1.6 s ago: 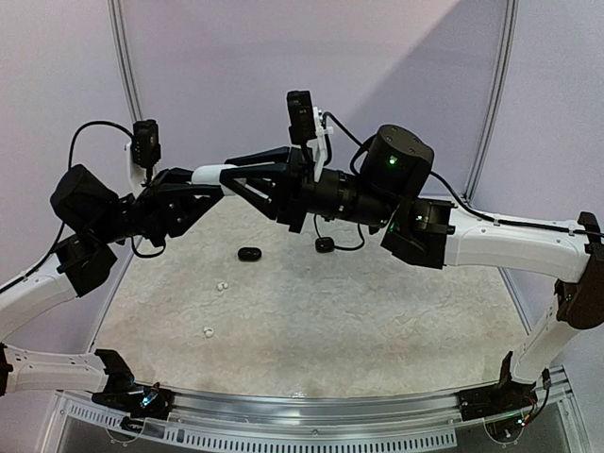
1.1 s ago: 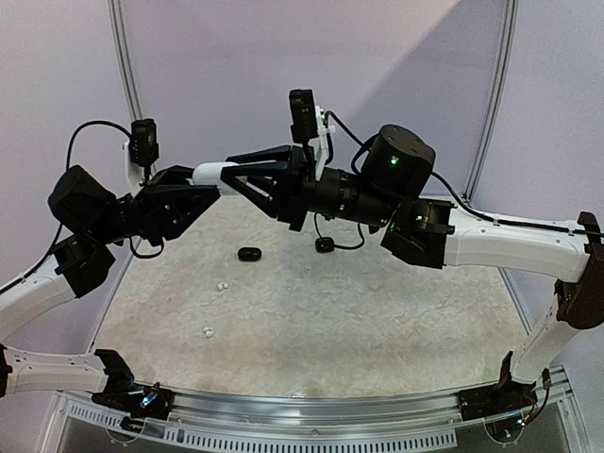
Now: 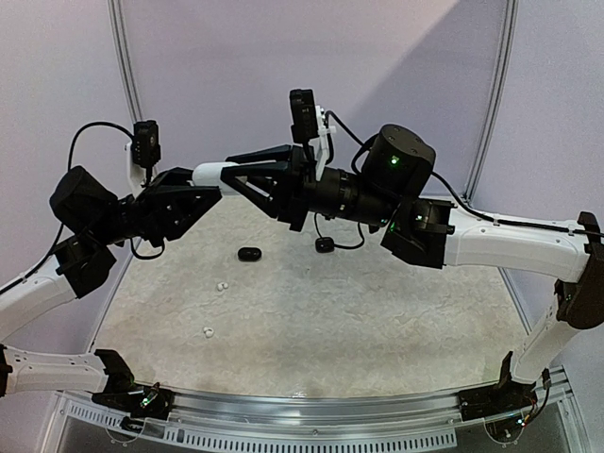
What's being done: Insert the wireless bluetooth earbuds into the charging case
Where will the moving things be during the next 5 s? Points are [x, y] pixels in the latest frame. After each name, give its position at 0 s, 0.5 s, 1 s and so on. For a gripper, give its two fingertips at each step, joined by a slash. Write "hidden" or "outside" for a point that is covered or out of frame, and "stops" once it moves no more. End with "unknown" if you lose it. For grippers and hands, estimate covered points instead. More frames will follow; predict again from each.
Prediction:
white charging case: [218, 177] [227, 190] [233, 204] [233, 224] [234, 227] [223, 230] [185, 215] [177, 212] stops
robot's left gripper: [224, 178]/[218, 189] [225, 183]/[221, 191] [234, 205]/[233, 216] [231, 229]/[231, 242] [233, 232]/[235, 240] [217, 239]/[222, 244] [175, 221]/[183, 224] stops
robot's right gripper: [223, 173]/[227, 165] [222, 180]/[230, 164] [228, 206]/[244, 183] [230, 209]/[245, 189] [228, 207]/[246, 191] [244, 154]/[262, 149] [228, 221]/[246, 218] [207, 283]/[228, 270] [215, 290]/[230, 278] [220, 286]/[227, 280] [236, 292]/[241, 287]

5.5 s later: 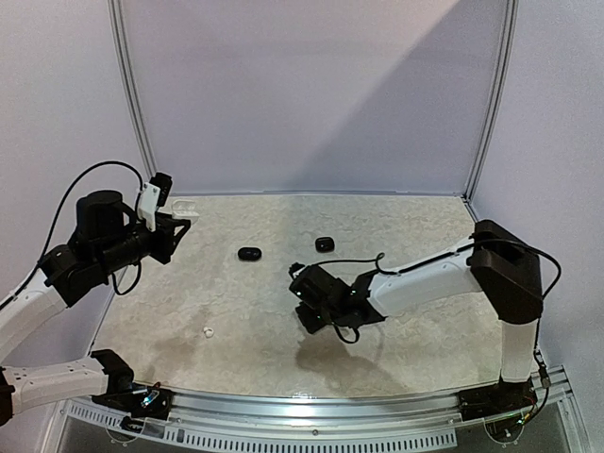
white charging case: [185, 212] [192, 211] [192, 211] [196, 213] [206, 218] [215, 222] [219, 226] [233, 229] [250, 248] [255, 253] [256, 250]
white earbud: hidden hidden hidden [340, 321] [339, 321] [338, 318] [337, 314] [325, 263] [277, 245] [263, 255] [262, 254]
robot's left gripper: [180, 220]/[188, 224] [187, 219]/[194, 223] [188, 218]/[195, 223] [189, 219]/[196, 224] [205, 226]/[211, 232] [209, 227]/[215, 233] [210, 227]/[215, 233] [229, 236]/[230, 245] [250, 255]/[248, 266] [254, 257]/[251, 269] [255, 254]/[253, 265]
robot's right gripper: [305, 310]/[311, 306] [332, 331]/[346, 325] [328, 318]/[350, 309] [335, 303]/[344, 298] [342, 316]/[350, 313] [336, 319]/[343, 317] [334, 318]/[336, 318] [328, 268]/[329, 267] [283, 233]/[284, 231] [268, 259]/[268, 258] [267, 255]/[267, 253]

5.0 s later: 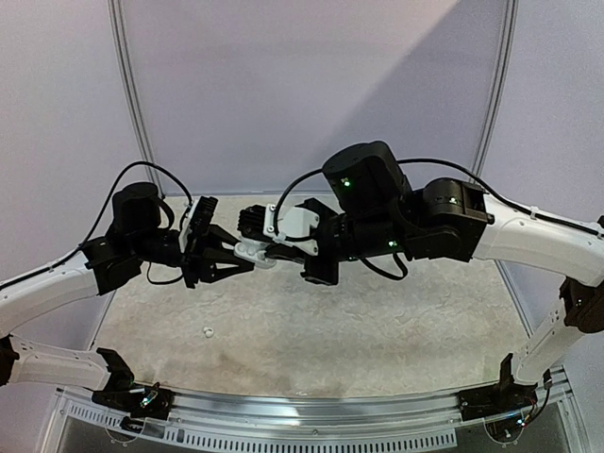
white charging case: [256, 250] [257, 249] [257, 249] [257, 249] [257, 249] [257, 248] [257, 247] [256, 241] [256, 240] [255, 240] [255, 236]
white earbud: [262, 254] [263, 253] [263, 253] [263, 254] [264, 254] [264, 252] [264, 249] [266, 243] [266, 242] [265, 242] [265, 237]
robot's left gripper: [255, 254]/[253, 265] [255, 253]/[253, 264] [255, 252]/[253, 263] [255, 252]/[254, 263] [255, 251]/[254, 262] [256, 251]/[254, 262] [256, 251]/[254, 260] [255, 245]/[253, 254] [255, 244]/[253, 254] [254, 247]/[251, 256] [254, 241]/[252, 249]
robot's right gripper: [267, 255]/[267, 253] [269, 253]/[269, 251] [269, 252]/[269, 250] [266, 256]/[267, 250] [265, 253]/[266, 248] [264, 254]/[265, 241] [264, 255]/[267, 238] [265, 253]/[268, 235] [267, 243]/[270, 228] [270, 233]/[272, 223] [266, 233]/[268, 223]

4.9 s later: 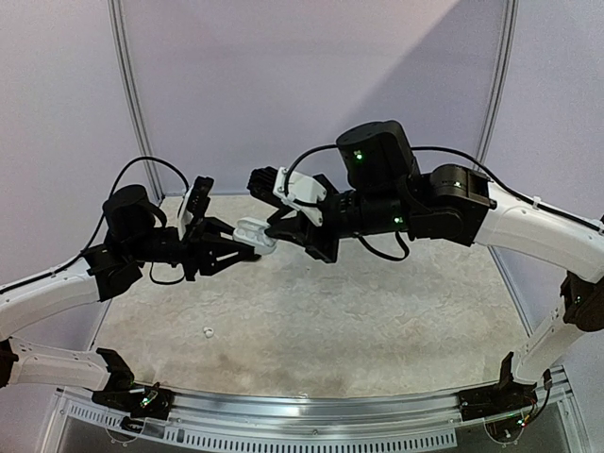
white charging case: [255, 236] [255, 234] [256, 233] [256, 227] [256, 220] [255, 216] stops
white earbud: [265, 238] [266, 236] [266, 234] [266, 228] [265, 221] [263, 216] stops
robot's left gripper: [254, 241]/[252, 250] [254, 240]/[253, 247] [254, 239]/[253, 246] [256, 232]/[255, 239] [255, 227]/[255, 232] [254, 221]/[255, 227] stops
robot's right gripper: [266, 234]/[268, 224] [265, 232]/[268, 223] [264, 234]/[267, 221] [259, 221]/[263, 209] [257, 213]/[262, 201] [256, 205]/[262, 194] [251, 199]/[257, 188] [249, 182]/[257, 170] [271, 187]/[286, 180] [261, 199]/[278, 194] [256, 203]/[272, 198]

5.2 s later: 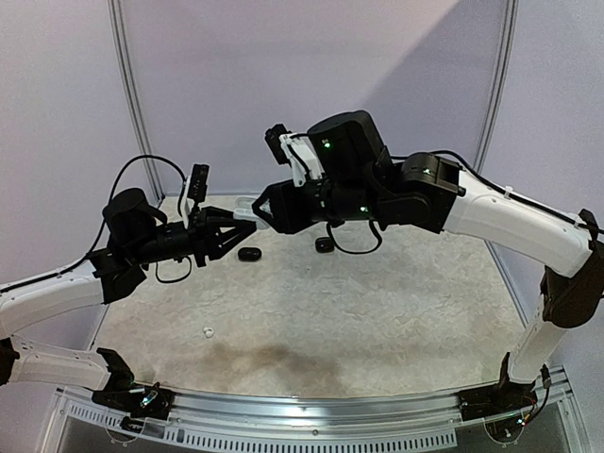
robot's right gripper: [254, 209]/[270, 203] [255, 212]/[269, 207] [256, 216]/[267, 212] [258, 219]/[267, 216] [258, 222]/[267, 219] [261, 219]/[266, 218] [264, 216]/[268, 215] [265, 206]/[265, 206] [262, 206]/[272, 203] [258, 208]/[269, 204] [254, 213]/[261, 211]

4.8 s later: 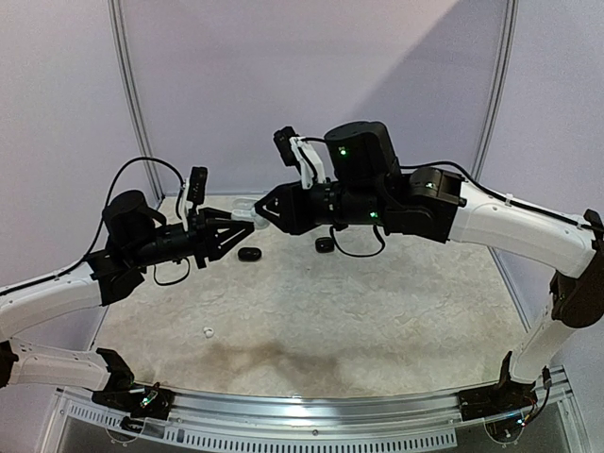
white charging case: [250, 214] [250, 215] [252, 223] [253, 237] [253, 243] [254, 247] [255, 252] [255, 253] [256, 252] stops
white earbud: [258, 213] [258, 214] [261, 223] [261, 238] [261, 245] [262, 250] stops
robot's left gripper: [250, 220]/[252, 225] [249, 220]/[252, 226] [252, 230]/[252, 238] [252, 245]/[250, 255] [253, 248]/[251, 258] [254, 251]/[251, 261] [255, 257]/[252, 267] [255, 257]/[252, 268] [255, 256]/[253, 267] [255, 256]/[253, 266] [255, 250]/[254, 260]
robot's right gripper: [256, 209]/[266, 206] [255, 214]/[256, 214] [266, 196]/[267, 196] [263, 219]/[264, 218] [263, 243]/[263, 241] [263, 249]/[264, 247] [265, 256]/[264, 253] [266, 258]/[265, 253] [263, 256]/[263, 249] [263, 255]/[262, 244] [263, 249]/[262, 238]

